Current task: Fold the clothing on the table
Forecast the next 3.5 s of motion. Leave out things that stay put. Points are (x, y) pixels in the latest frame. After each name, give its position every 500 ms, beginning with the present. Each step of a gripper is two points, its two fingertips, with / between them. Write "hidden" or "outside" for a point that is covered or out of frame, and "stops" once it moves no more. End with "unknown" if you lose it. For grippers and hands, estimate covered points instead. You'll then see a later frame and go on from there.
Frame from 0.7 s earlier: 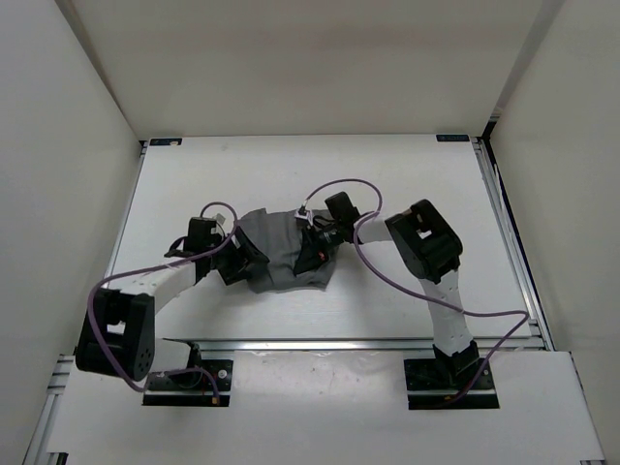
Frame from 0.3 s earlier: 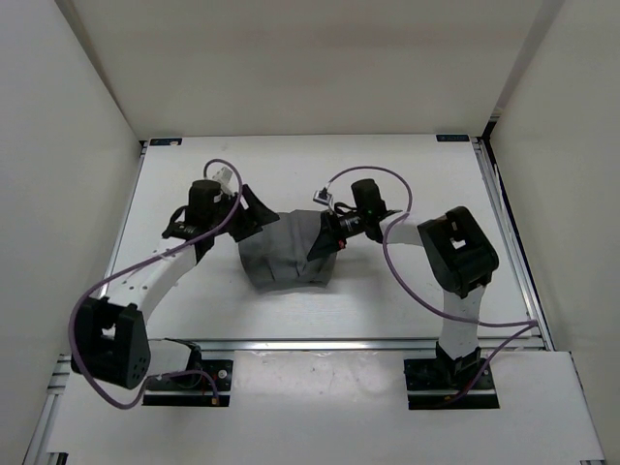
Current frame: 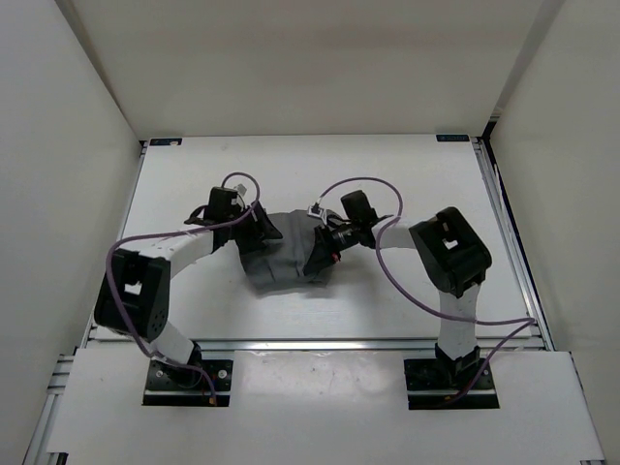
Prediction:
grey folded skirt: (289, 250) (292, 248) (294, 246) (294, 246) (294, 246) (298, 242) (305, 235) (304, 235)
robot's left gripper: (264, 245)/(280, 235) (264, 233)/(282, 224) (235, 202)/(254, 190) (213, 234)/(231, 219) (217, 236)/(233, 220) (213, 240)/(230, 223) (205, 243)/(221, 226) (213, 246)/(231, 230)
robot's right gripper: (303, 272)/(303, 272) (307, 270)/(307, 270) (287, 243)/(287, 243) (282, 267)/(282, 267) (277, 242)/(277, 242) (273, 264)/(273, 264) (319, 233)/(319, 233) (324, 253)/(324, 253)

